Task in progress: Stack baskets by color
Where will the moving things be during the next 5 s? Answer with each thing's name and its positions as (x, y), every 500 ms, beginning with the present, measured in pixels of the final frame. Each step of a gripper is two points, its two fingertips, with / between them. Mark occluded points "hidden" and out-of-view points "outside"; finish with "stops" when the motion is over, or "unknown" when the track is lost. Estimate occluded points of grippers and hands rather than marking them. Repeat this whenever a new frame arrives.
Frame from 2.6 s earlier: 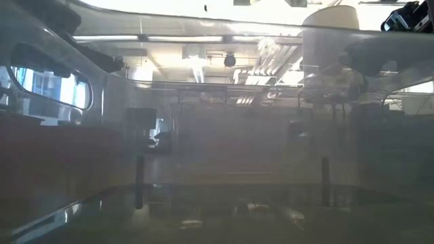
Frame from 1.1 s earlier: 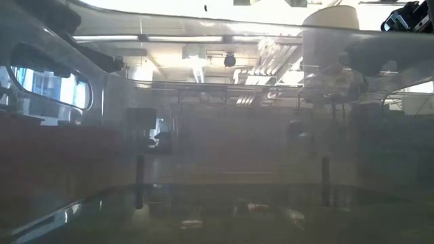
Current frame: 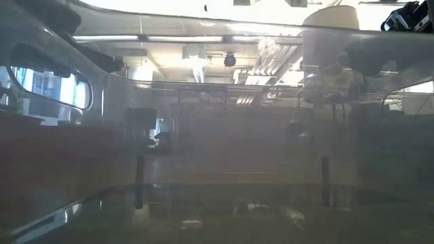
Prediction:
red plastic basket: (69, 156) (69, 156) (69, 156) (69, 156) (69, 156) (69, 156) (69, 156) (69, 156) (69, 156) (69, 156) (66, 140)
robot's left gripper: (121, 65)/(113, 61) (121, 65)/(113, 61) (122, 61)/(115, 55) (130, 34)/(126, 28) (126, 42)/(125, 36) (113, 64)/(112, 62) (107, 97)/(103, 97) (97, 117)/(91, 119) (93, 130)/(86, 133) (90, 139)/(87, 141) (82, 138)/(82, 138)

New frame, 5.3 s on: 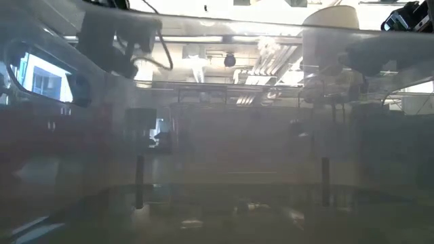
red plastic basket: (64, 130) (53, 54) (34, 38) (25, 40) (20, 72) (20, 102) (25, 123) (26, 136) stops
robot's left gripper: (81, 112)/(81, 112) (60, 64)/(60, 64) (30, 49)/(30, 49) (12, 50)/(12, 50) outside outside (19, 100)/(10, 98) (26, 93)/(4, 86) (85, 59)/(76, 53) (114, 37)/(110, 30) (117, 79)/(113, 75)
robot's right gripper: (344, 51)/(338, 58) (344, 51)/(338, 59) (344, 51)/(338, 58) (344, 51)/(338, 59) (343, 52)/(338, 60) (343, 52)/(338, 60) (343, 52)/(338, 60) (343, 53)/(338, 60) (343, 55)/(337, 63) (339, 39)/(335, 49) (335, 44)/(335, 52)

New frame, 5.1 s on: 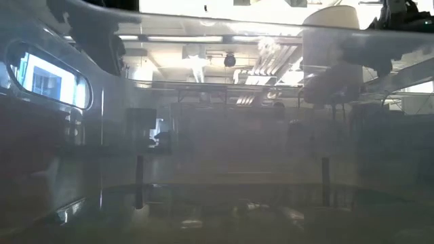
clear plastic basket: (327, 132) (327, 132) (327, 132) (327, 132) (327, 132) (327, 132) (327, 132) (327, 132) (304, 89) (281, 52) (258, 40)
robot's left gripper: (122, 82)/(118, 78) (152, 79)/(150, 74) (161, 79)/(158, 75) (159, 80)/(157, 76) (159, 80)/(157, 77) (159, 80)/(157, 77) (159, 81)/(156, 77) (157, 82)/(155, 78) (150, 86)/(148, 81) stops
robot's right gripper: (335, 50)/(335, 58) (337, 72)/(340, 79) (341, 75)/(346, 80) (327, 71)/(331, 75) (333, 109)/(337, 111) (343, 122)/(346, 123) (353, 140)/(356, 139) (352, 141)/(352, 141) (314, 98)/(314, 98) (275, 59)/(275, 59) (242, 34)/(242, 34)

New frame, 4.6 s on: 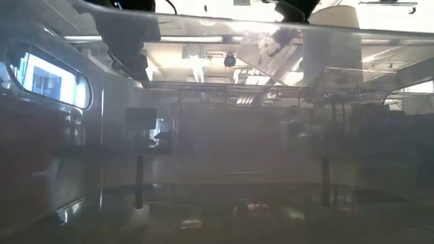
clear plastic basket: (277, 46) (253, 38) (239, 49) (239, 84) (240, 107) (241, 128) (241, 135) stops
robot's left gripper: (150, 86)/(148, 82) (150, 86)/(148, 82) (148, 87)/(146, 83) (142, 91)/(141, 87) (142, 91)/(141, 88) (142, 91)/(140, 88) (142, 91)/(140, 88) (141, 91)/(140, 88) (129, 98)/(128, 98) (125, 103)/(124, 104) (114, 118)/(112, 119)
robot's right gripper: (267, 54)/(267, 54) (240, 30)/(240, 30) (236, 48)/(236, 48) (236, 80)/(236, 80) (240, 92)/(240, 92) (240, 109)/(240, 109) (237, 110)/(236, 109) (240, 81)/(240, 81) (256, 64)/(256, 64) (265, 46)/(265, 45) (270, 49)/(271, 49)

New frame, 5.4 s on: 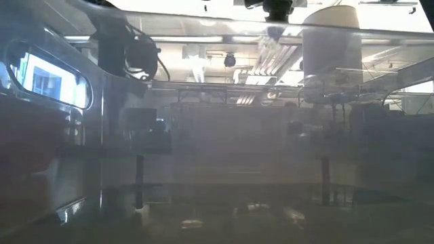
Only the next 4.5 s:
translucent gray basket: (105, 141) (105, 141) (105, 136) (100, 113) (89, 91) (88, 76) (89, 61) (89, 47) (92, 48) (95, 49)
robot's left gripper: (110, 128)/(108, 130) (108, 135)/(108, 135) (111, 128)/(111, 128) (110, 103)/(110, 103) (101, 70)/(101, 70) (65, 23)/(65, 23) outside outside outside outside
robot's right gripper: (270, 50)/(271, 50) (268, 50)/(270, 50) (267, 50)/(270, 49) (266, 50)/(271, 49) (264, 47)/(271, 48) (253, 25)/(260, 29) outside outside outside outside

